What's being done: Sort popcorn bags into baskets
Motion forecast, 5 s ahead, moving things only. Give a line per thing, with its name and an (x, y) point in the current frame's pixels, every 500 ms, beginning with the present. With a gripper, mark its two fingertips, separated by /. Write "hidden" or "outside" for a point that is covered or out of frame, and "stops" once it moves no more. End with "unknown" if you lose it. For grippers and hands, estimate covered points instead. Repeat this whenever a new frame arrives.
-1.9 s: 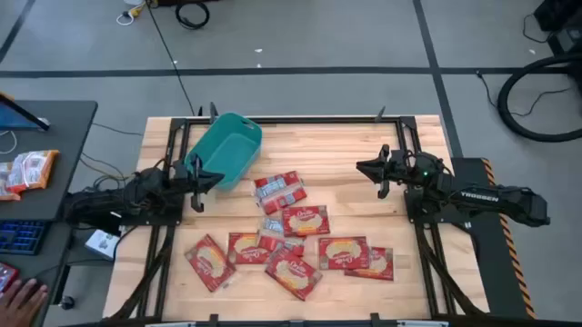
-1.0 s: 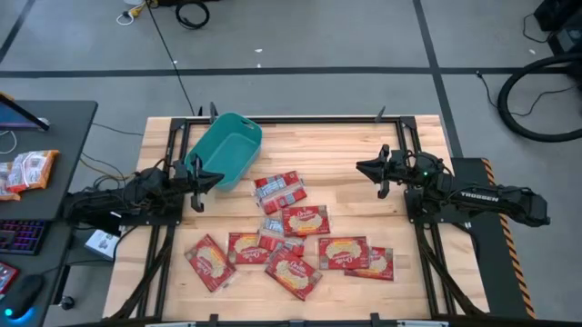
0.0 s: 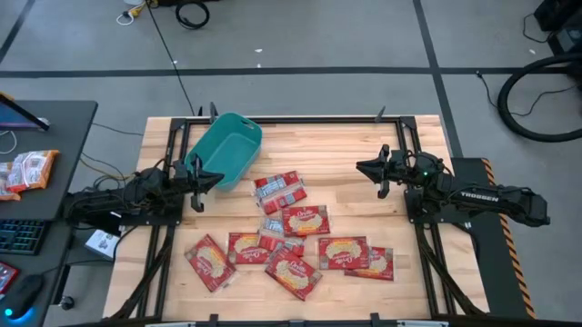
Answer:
robot's left gripper: (224, 175)/(224, 176) (217, 169)/(217, 170) (214, 167)/(214, 168) (224, 167)/(224, 167) (245, 169)/(245, 170) (256, 179)/(256, 185) (254, 189)/(253, 195) (261, 195)/(258, 202) (260, 197)/(255, 202) (260, 196)/(257, 200) (257, 203)/(257, 203)
robot's right gripper: (356, 166)/(356, 163) (356, 166)/(356, 163) (358, 160)/(358, 157) (363, 167)/(362, 165) (345, 182)/(345, 179) (316, 188)/(316, 185) stops

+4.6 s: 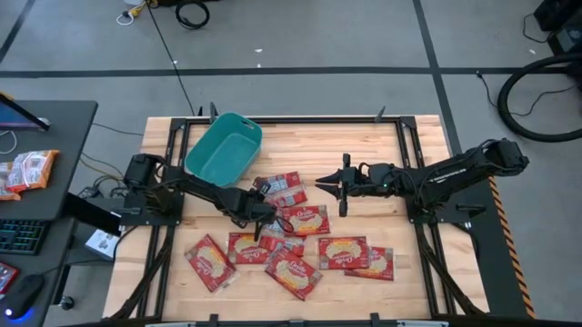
red popcorn bag: (283, 195) (274, 189) (266, 183) (257, 177) (242, 171) (227, 164) (219, 163) (217, 166) (215, 168) (219, 167) (223, 166)
robot's left gripper: (259, 197)/(258, 200) (258, 202)/(258, 203) (262, 185)/(262, 185) (251, 163)/(251, 163) (225, 137)/(225, 137) (207, 144)/(207, 144) (209, 149)/(209, 149) (202, 149)/(202, 149) (205, 160)/(205, 160) (203, 159)/(203, 159) (220, 148)/(220, 148)

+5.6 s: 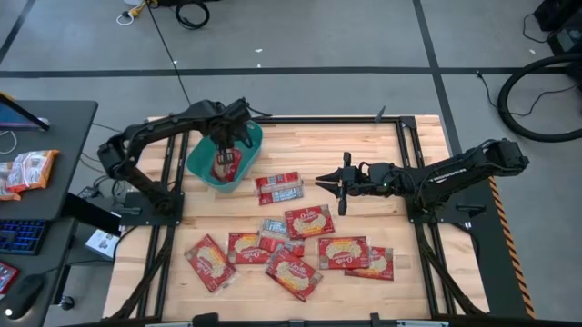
robot's left gripper: (229, 144)/(229, 145) (227, 141)/(228, 145) (259, 153)/(259, 162) (270, 174)/(271, 183) (273, 183)/(273, 191) (273, 186)/(273, 187) (268, 187)/(268, 188) (259, 188)/(255, 196) (257, 189)/(252, 196) (259, 191)/(256, 195) (261, 194)/(261, 194)

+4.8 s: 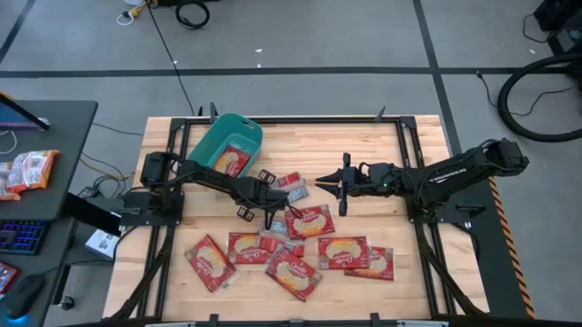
red popcorn bag: (283, 192) (274, 184) (265, 176) (252, 169) (226, 163) (217, 167) (209, 170) (205, 170) (205, 170) (212, 168) (220, 167)
robot's left gripper: (261, 194)/(260, 194) (263, 184)/(263, 184) (263, 166)/(263, 166) (249, 148)/(249, 148) (221, 140)/(221, 140) (206, 158)/(206, 158) (198, 169)/(198, 169) (192, 170)/(192, 170) (194, 170)/(194, 170) (210, 156)/(210, 156) (220, 148)/(220, 148)

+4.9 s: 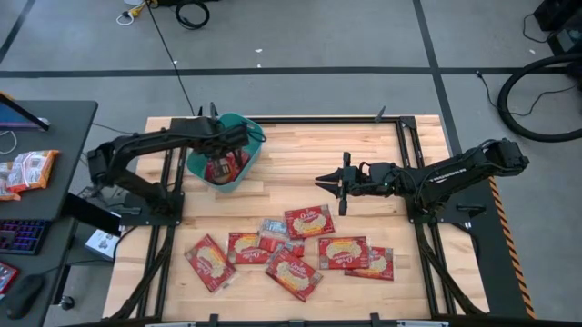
robot's left gripper: (217, 150)/(217, 150) (223, 138)/(223, 138) (228, 141)/(228, 142) (234, 144)/(235, 148) (263, 166)/(262, 171) (275, 203)/(274, 208) (279, 209)/(279, 217) (282, 205)/(282, 216) (284, 208)/(284, 218) (284, 212)/(284, 220) (283, 214)/(283, 215)

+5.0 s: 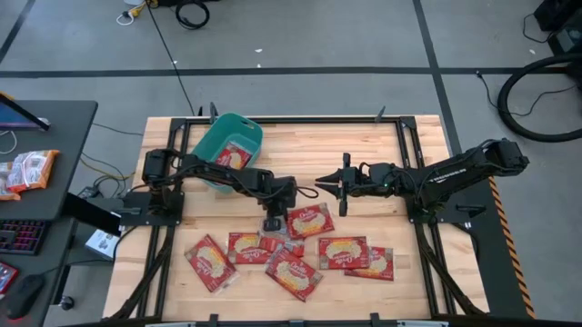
red popcorn bag: (310, 221) (293, 199) (274, 180) (258, 163) (245, 144) (229, 142) (228, 143) (230, 145) (232, 148) (233, 152) (237, 153)
robot's left gripper: (283, 214)/(283, 215) (277, 187)/(277, 187) (264, 164)/(264, 164) (254, 148)/(254, 148) (239, 127)/(239, 127) (226, 123)/(226, 123) (225, 124)/(225, 124) (227, 131)/(228, 131) (219, 145)/(220, 146) (215, 146)/(216, 148) (235, 156)/(236, 159)

